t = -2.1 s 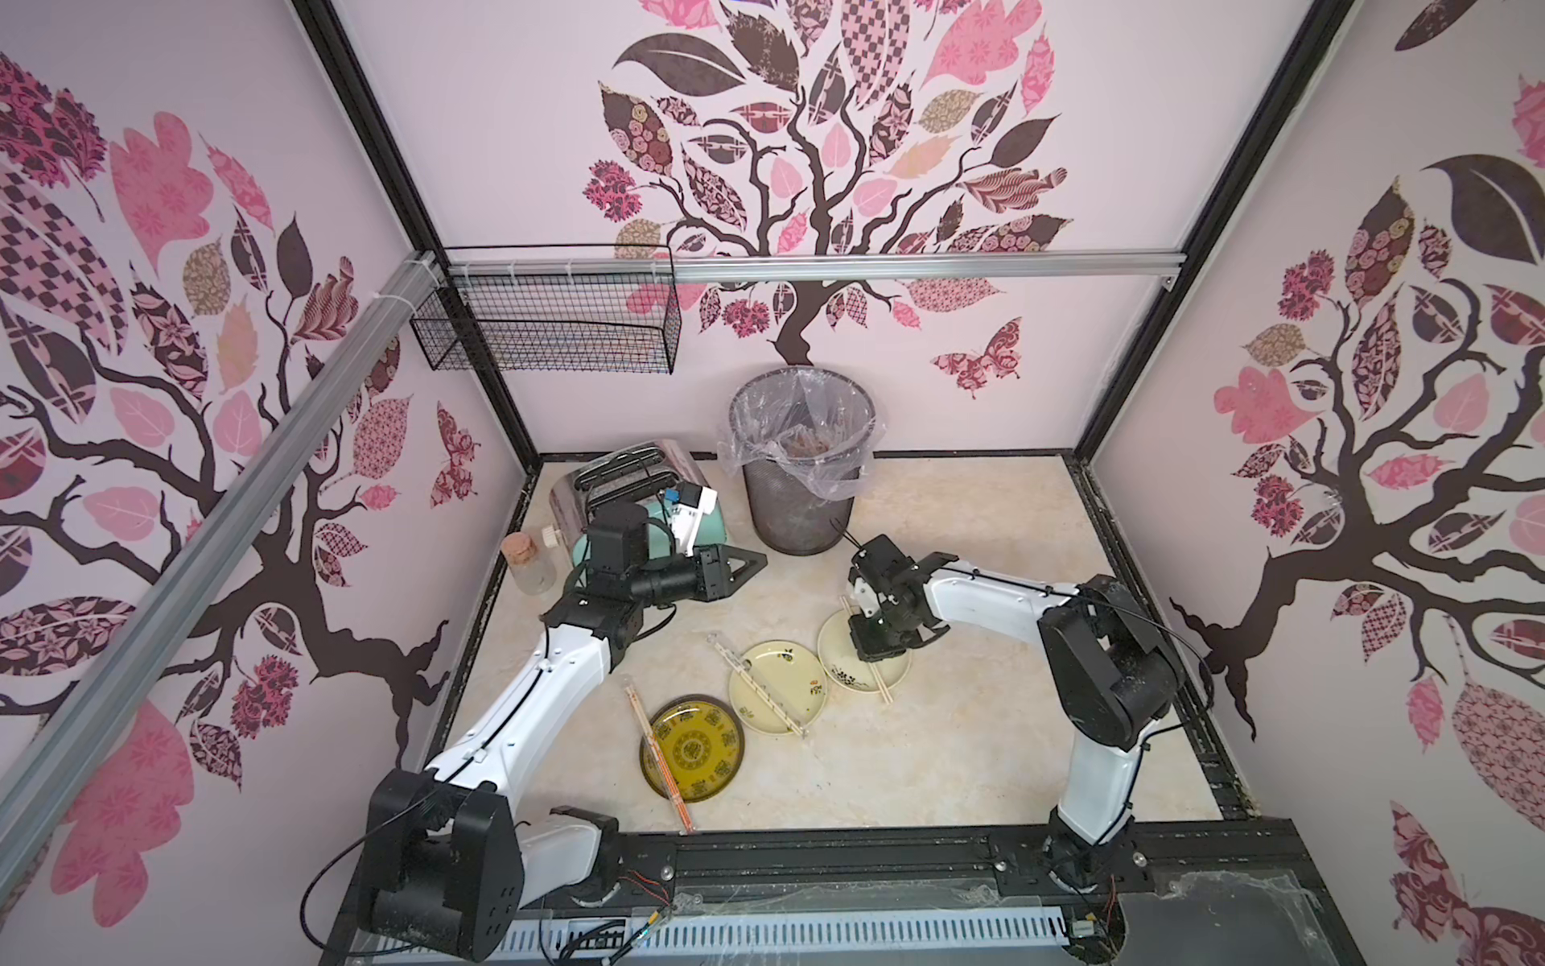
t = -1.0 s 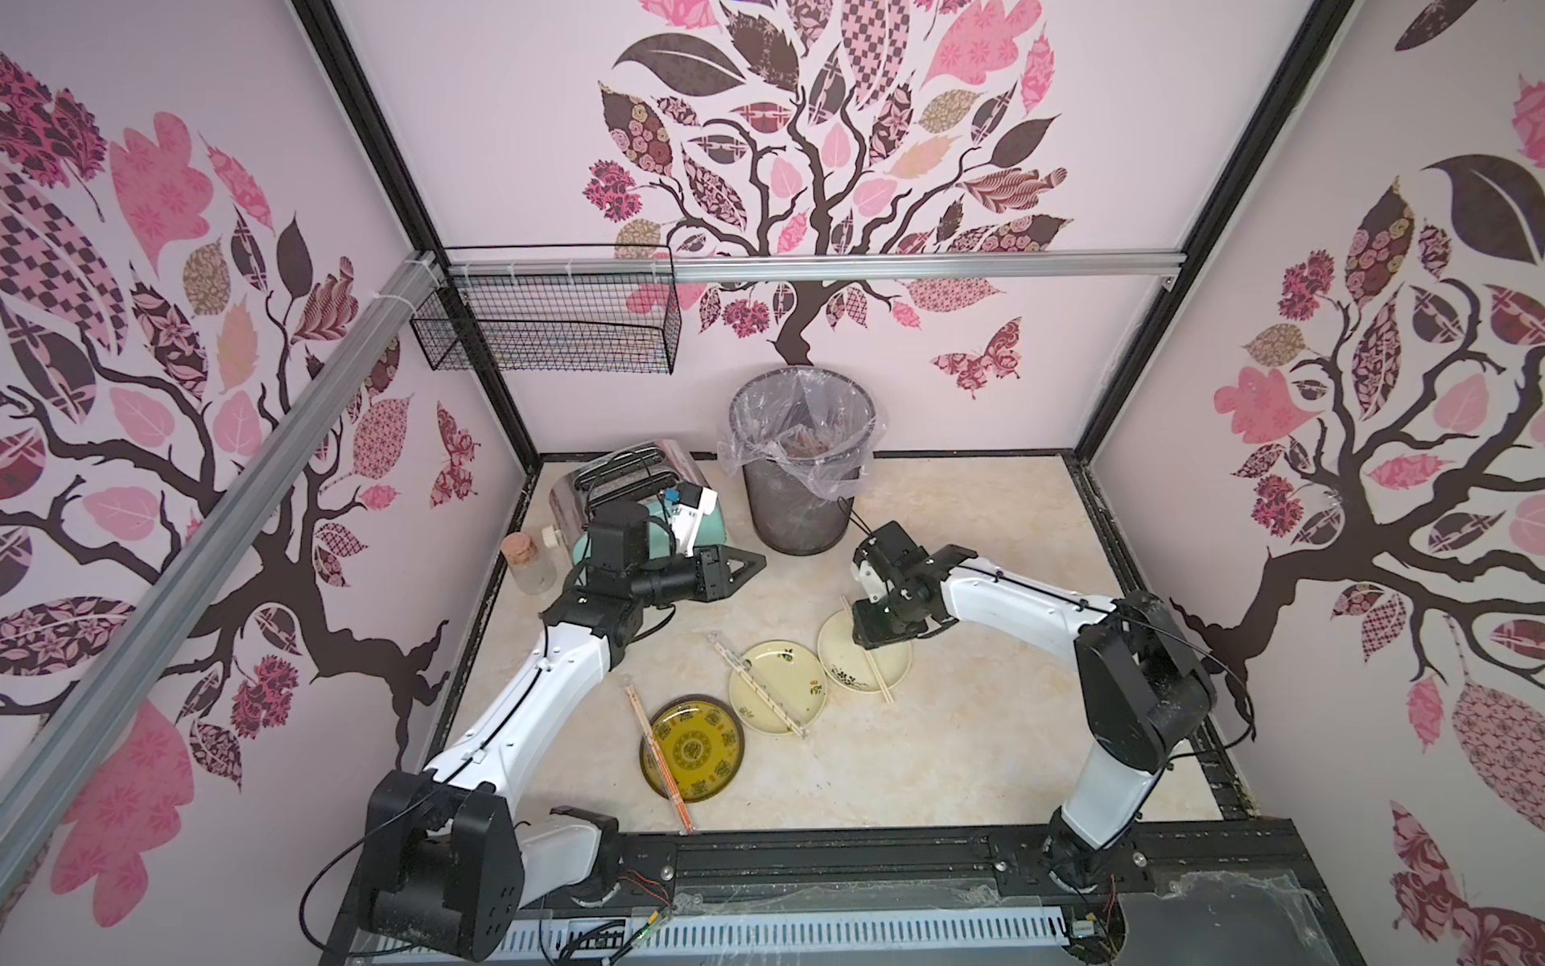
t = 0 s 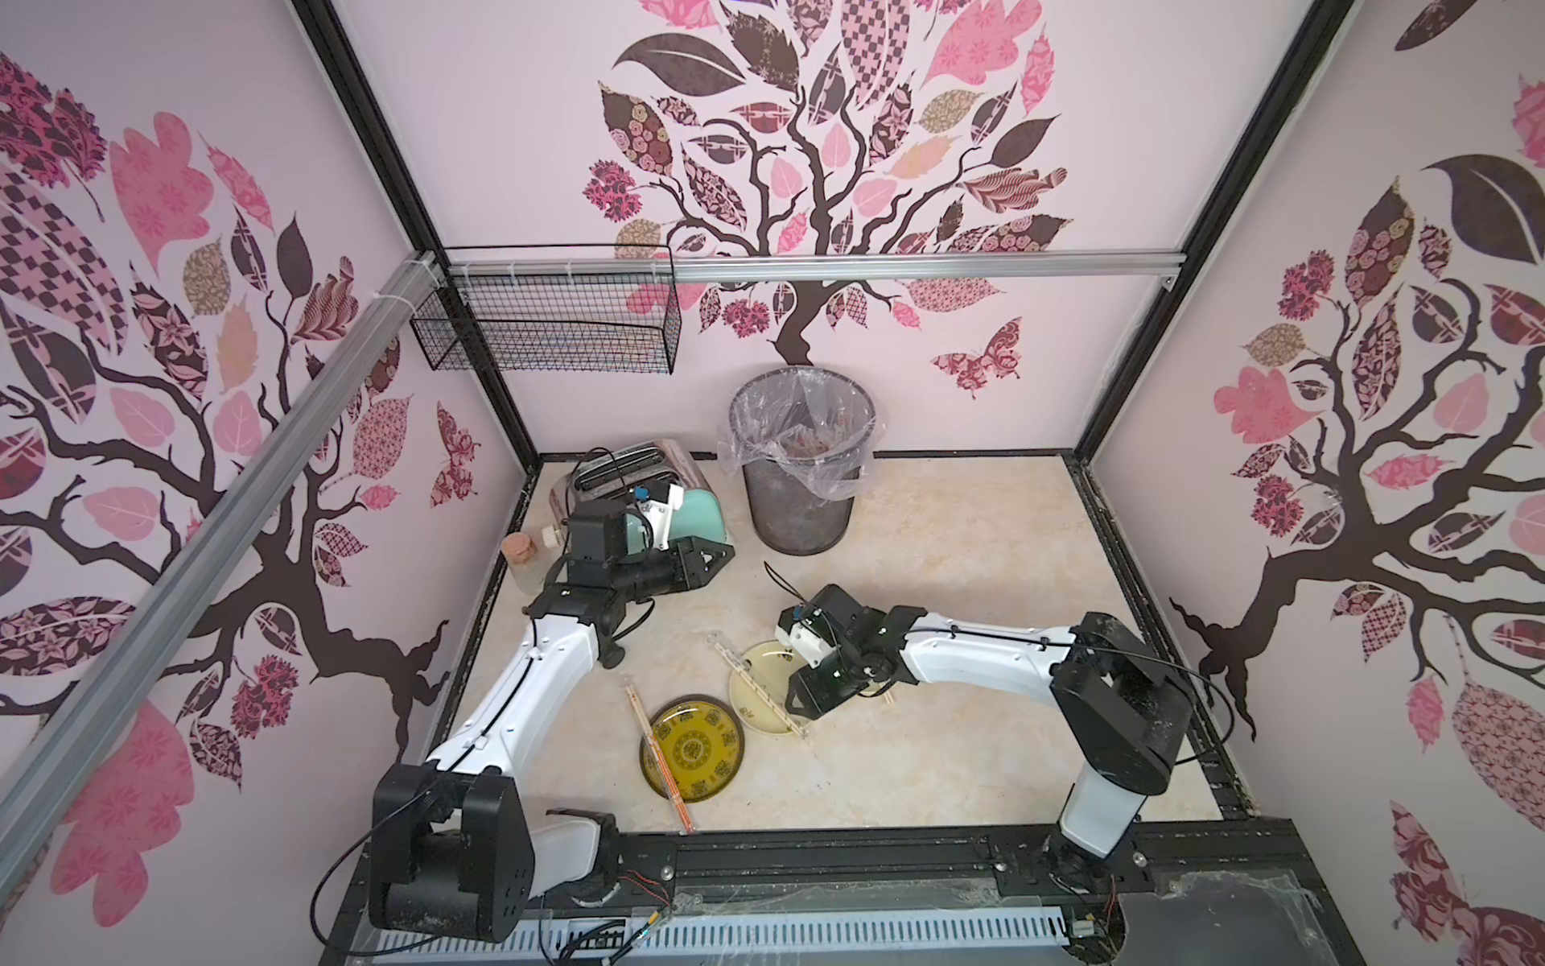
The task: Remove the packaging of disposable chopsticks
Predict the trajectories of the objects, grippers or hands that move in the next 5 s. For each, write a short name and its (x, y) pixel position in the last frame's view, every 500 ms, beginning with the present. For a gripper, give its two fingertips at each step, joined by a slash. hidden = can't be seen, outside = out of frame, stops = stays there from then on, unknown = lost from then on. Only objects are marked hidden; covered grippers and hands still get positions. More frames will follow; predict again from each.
pair of wooden chopsticks: (763, 688) (763, 688) (758, 686) (759, 674) (760, 662) (807, 599) (876, 527) (874, 509) (874, 502) (869, 510) (861, 522)
clear printed chopstick wrapper: (758, 683) (758, 683) (753, 681) (754, 669) (755, 657) (803, 593) (874, 519) (874, 502) (874, 495) (869, 503) (861, 521)
robot's left gripper: (723, 553)/(733, 551) (723, 554)/(734, 552) (724, 555)/(735, 553) (725, 555)/(735, 553) (725, 555)/(735, 553) (732, 553)/(743, 552) (836, 489)/(848, 492) (861, 440)/(870, 444) (878, 436)/(879, 437) (878, 453)/(879, 453) (866, 474)/(868, 475)
robot's right gripper: (787, 710)/(805, 700) (777, 718)/(793, 709) (771, 716)/(789, 706) (765, 718)/(781, 708) (772, 712)/(777, 709) (821, 640)/(824, 640) (877, 561)/(879, 560) (868, 551)/(870, 550) (863, 553)/(864, 551) (857, 559)/(859, 558) (849, 573)/(851, 572)

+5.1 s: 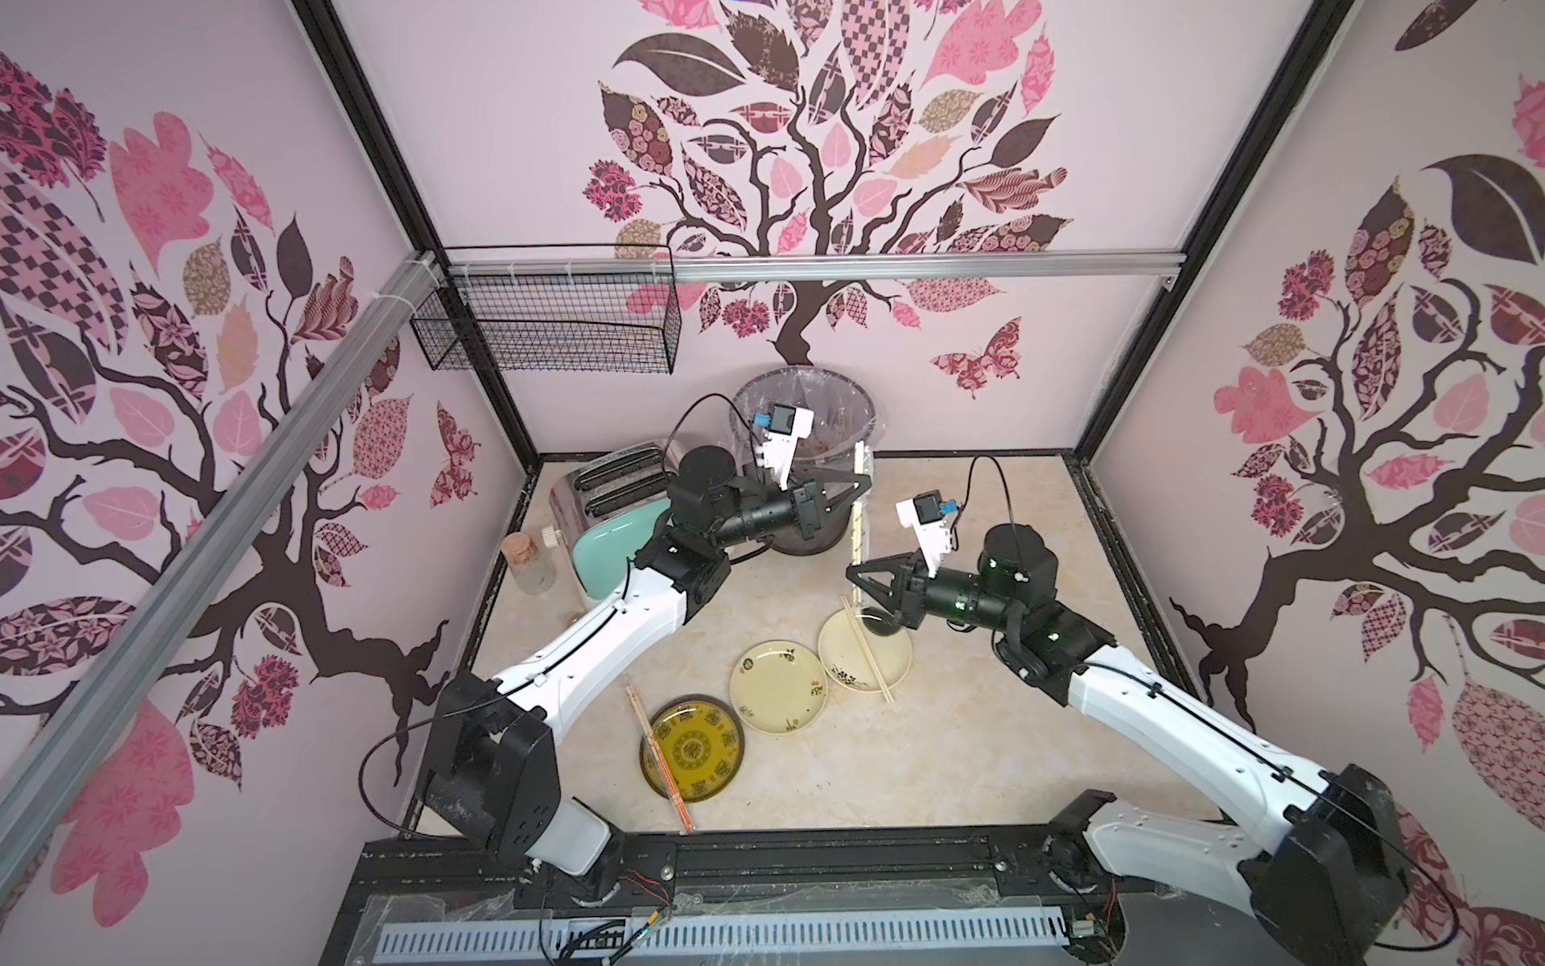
pair of wooden chopsticks: (859, 524) (862, 502) (872, 483) (872, 483) (868, 485) (866, 483) (865, 479) (865, 475) (867, 473) (854, 468) (850, 466)
robot's left gripper: (868, 484)/(870, 485) (872, 503)/(874, 505) (864, 471)/(877, 481) (859, 423)/(875, 435) (877, 451)/(879, 452) (874, 482)/(878, 485) (859, 498)/(864, 501) (844, 451)/(863, 464) (866, 471)/(870, 473) (857, 479)/(860, 481) (853, 498)/(857, 501)
robot's right gripper: (849, 569)/(850, 567) (852, 548)/(853, 547) (861, 527)/(862, 525) (855, 534)/(856, 533) (853, 532)/(854, 530) (850, 513)/(851, 511) (841, 523)/(842, 521) (847, 529)/(848, 528) (847, 524)/(849, 523) (840, 512)/(841, 511) (839, 512)/(840, 510)

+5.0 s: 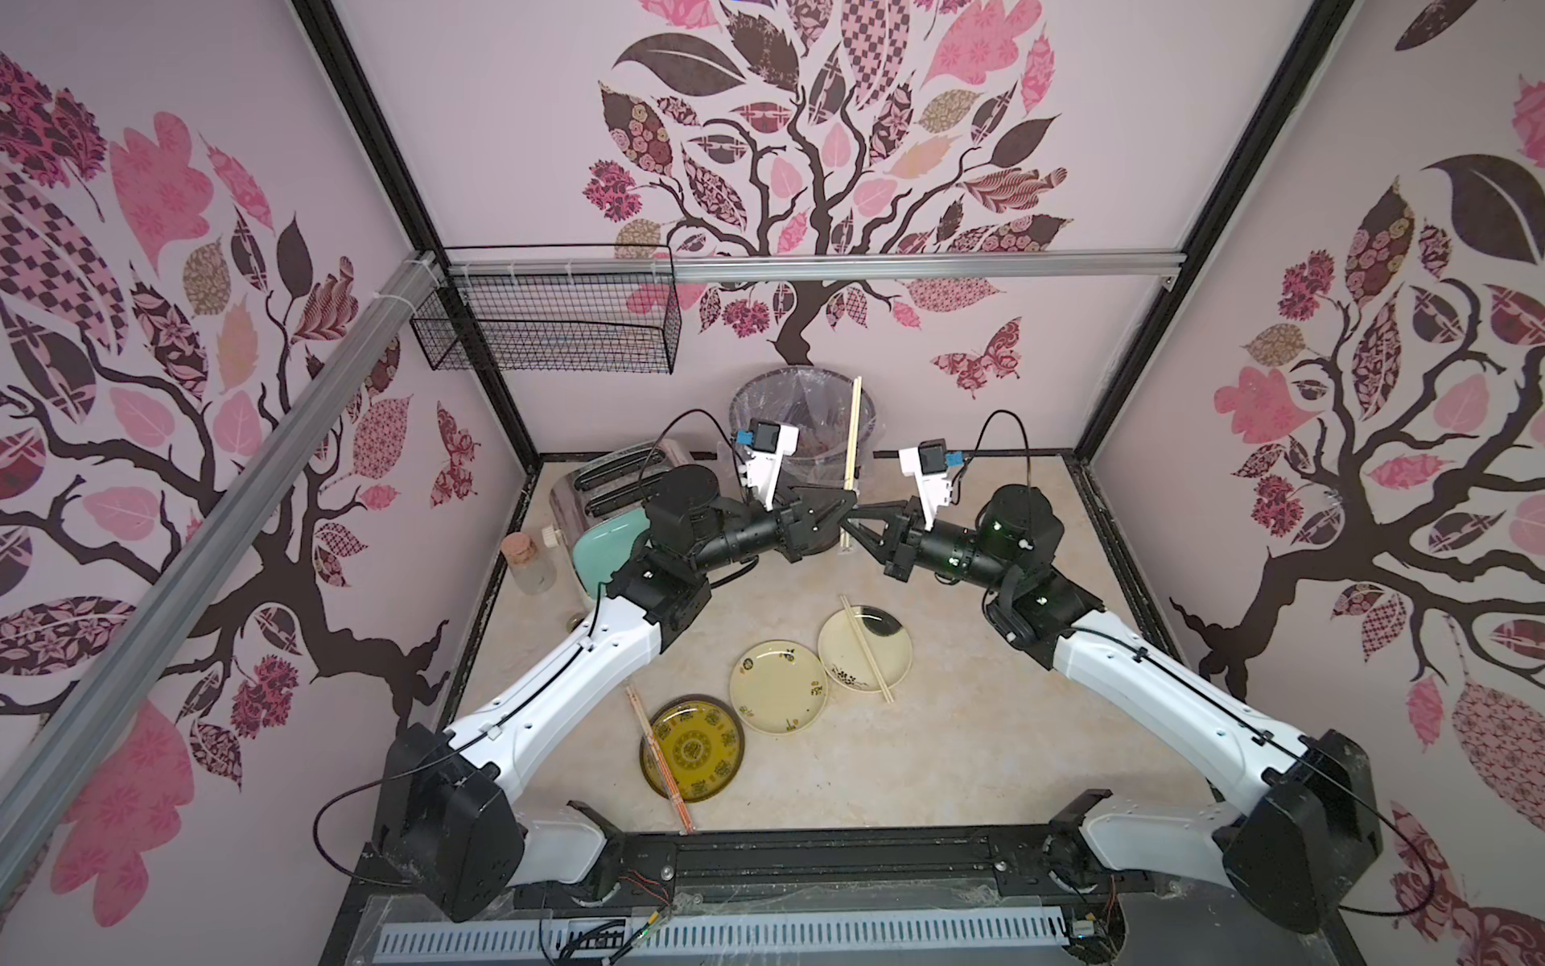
pair of wooden chopsticks: (850, 466) (847, 473) (836, 496) (825, 505) stops
clear printed chopstick wrapper: (847, 524) (844, 527) (837, 538) (827, 543) (825, 543) (825, 551) (827, 558) (828, 559) (835, 582) stops
robot's left gripper: (852, 498)/(857, 501) (848, 499)/(861, 508) (836, 473)/(851, 481) (832, 472)/(844, 478) (833, 477)/(835, 478) (824, 467)/(825, 468) stops
robot's right gripper: (839, 512)/(840, 510) (839, 524)/(840, 522) (821, 553)/(822, 551) (817, 558)/(818, 556) (816, 559)/(820, 552) (821, 593)/(823, 590) (824, 611)/(832, 599) (822, 580)/(825, 574) (831, 614)/(832, 612) (821, 586)/(830, 571) (822, 586)/(826, 581)

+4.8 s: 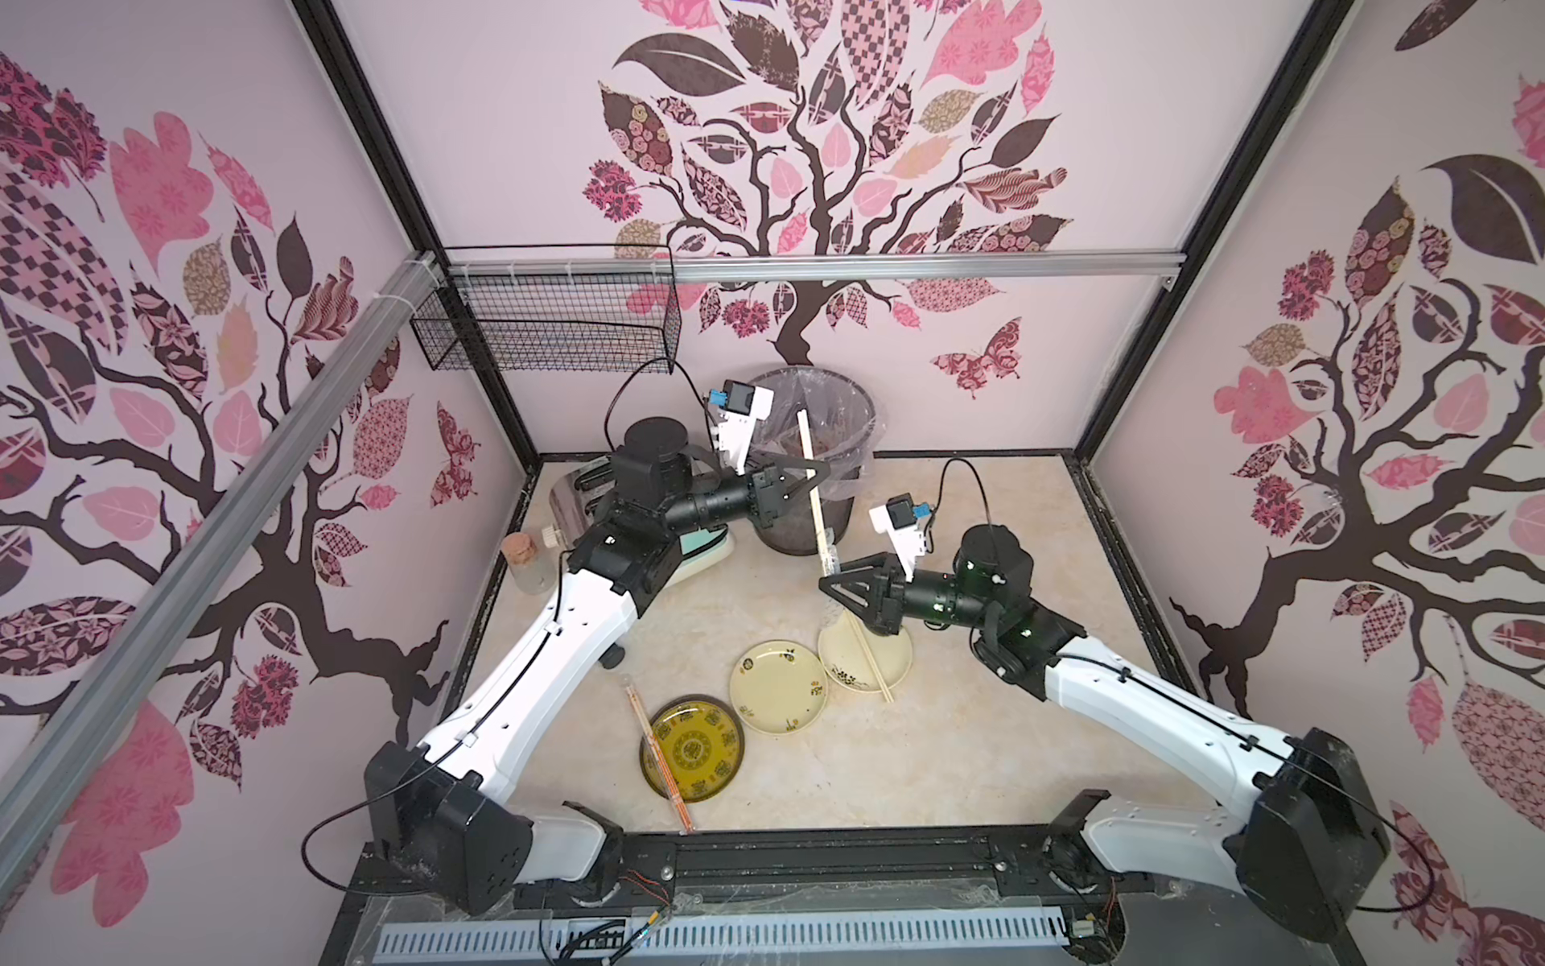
pair of wooden chopsticks: (816, 497) (816, 497) (816, 497) (793, 507) (751, 546) (751, 551) (734, 546) stops
clear printed chopstick wrapper: (835, 580) (839, 600) (846, 608) (857, 583) (821, 464) (804, 350) (794, 369) (804, 415) hidden hidden hidden
robot's left gripper: (826, 468)/(827, 468) (825, 467)/(827, 468) (825, 467)/(826, 467) (807, 479)/(809, 480) (758, 519)/(759, 519) (758, 525)/(759, 526) (742, 522)/(743, 522) stops
robot's right gripper: (820, 582)/(826, 573) (826, 599)/(828, 597) (835, 608)/(836, 607) (854, 599)/(855, 598) (815, 474)/(816, 474) (795, 360)/(796, 360) (792, 373)/(793, 373) (800, 411)/(801, 411) (808, 429)/(809, 429) (798, 428)/(816, 421) (795, 423)/(826, 412)

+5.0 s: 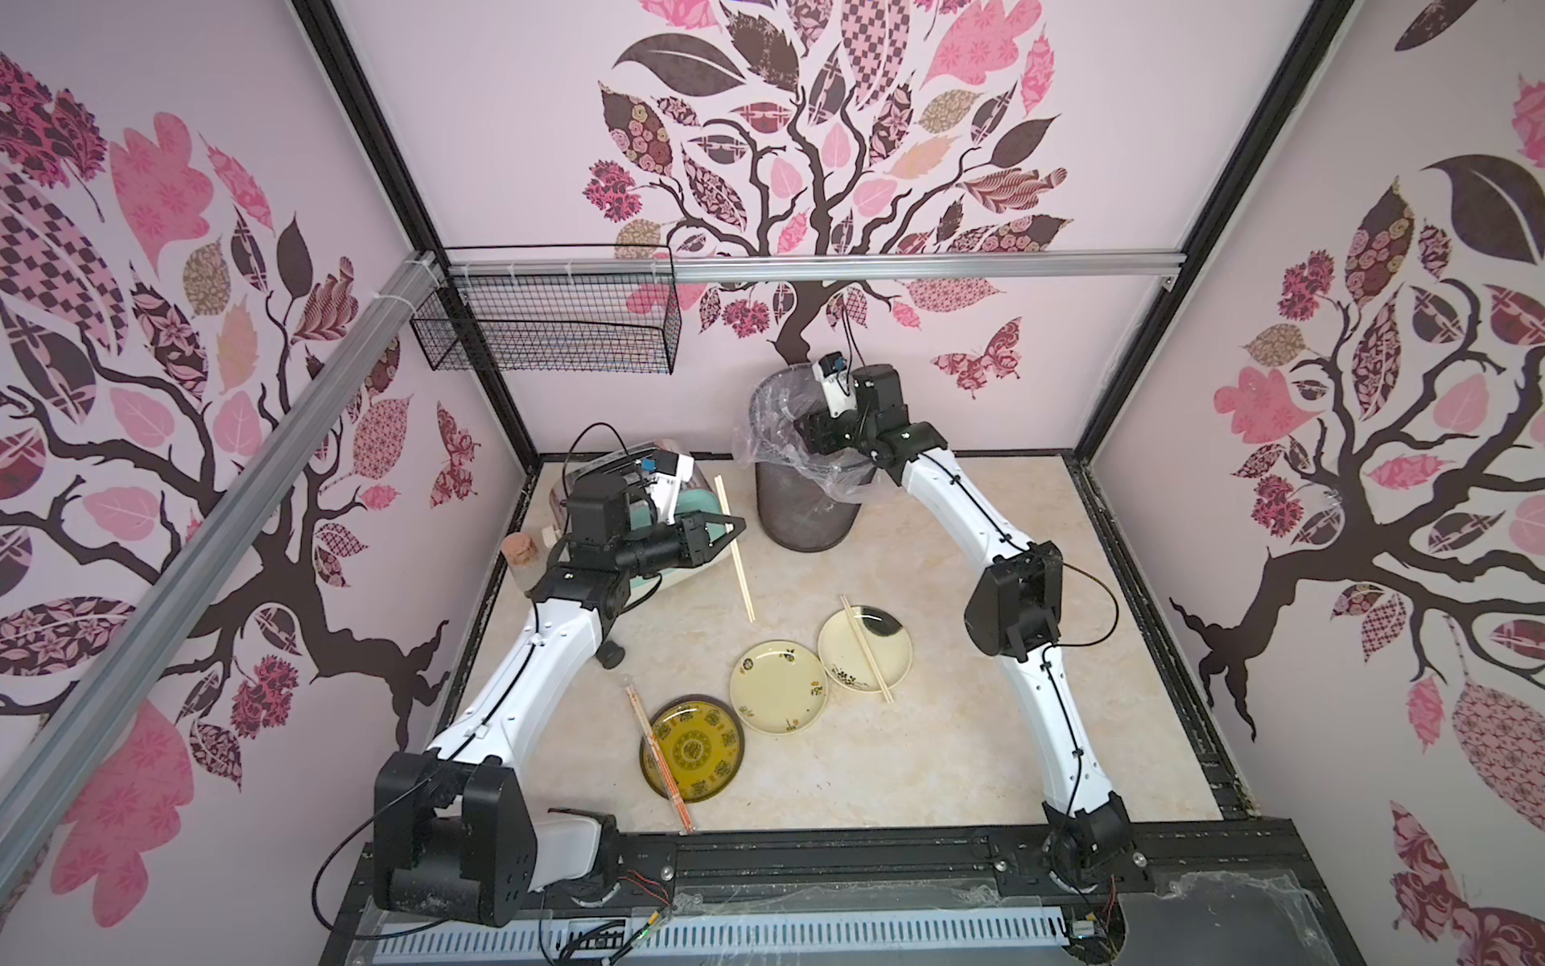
pair of wooden chopsticks: (736, 548) (736, 548) (736, 548) (738, 552) (765, 618) (775, 665) (777, 687) stops
robot's left gripper: (741, 524)/(742, 523) (742, 524)/(743, 524) (743, 524)/(744, 524) (744, 527)/(744, 527) (776, 587)/(777, 587) (777, 647)/(779, 646) (783, 671)/(784, 671) (771, 678)/(772, 678) stops
robot's right gripper: (796, 421)/(827, 409) (798, 373)/(837, 360) (823, 399)/(867, 381) (857, 555)/(890, 539) (849, 663)/(875, 641) (832, 692)/(855, 667) (826, 692)/(850, 664) (821, 701)/(846, 671) stops

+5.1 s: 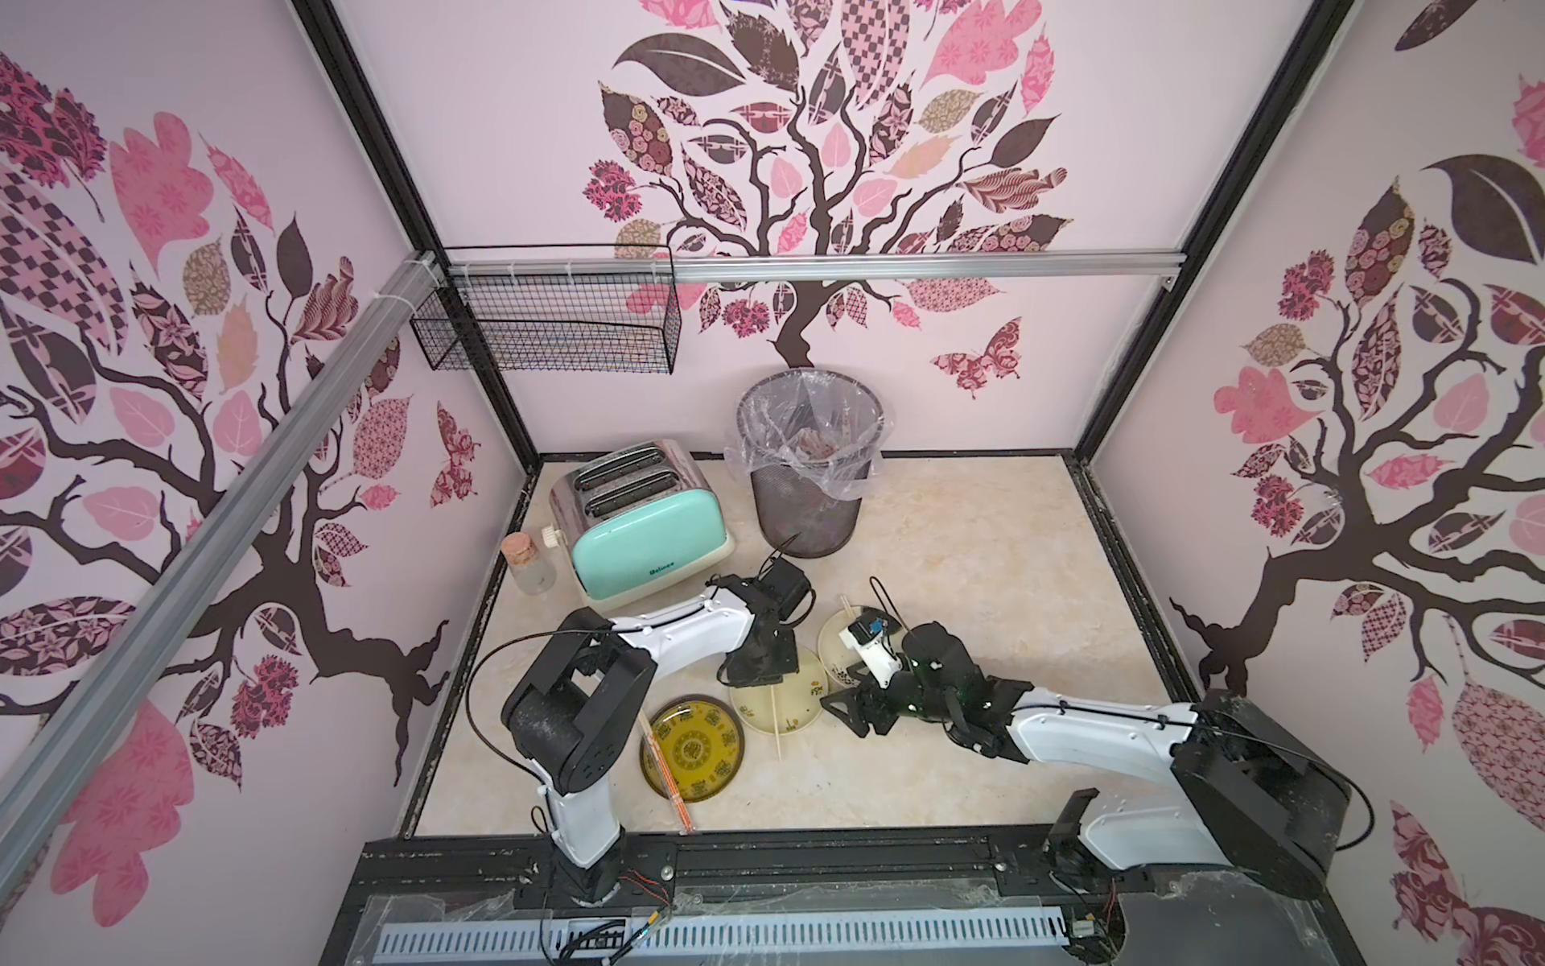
robot's left gripper: (771, 679)/(773, 679) (768, 681)/(772, 680) (767, 679)/(774, 678) (766, 680)/(777, 678) (766, 680)/(781, 678) (771, 681)/(782, 679) (772, 682)/(780, 680) (770, 680)/(782, 678) (754, 672)/(767, 670) (665, 712)/(687, 704) (642, 757)/(672, 746)

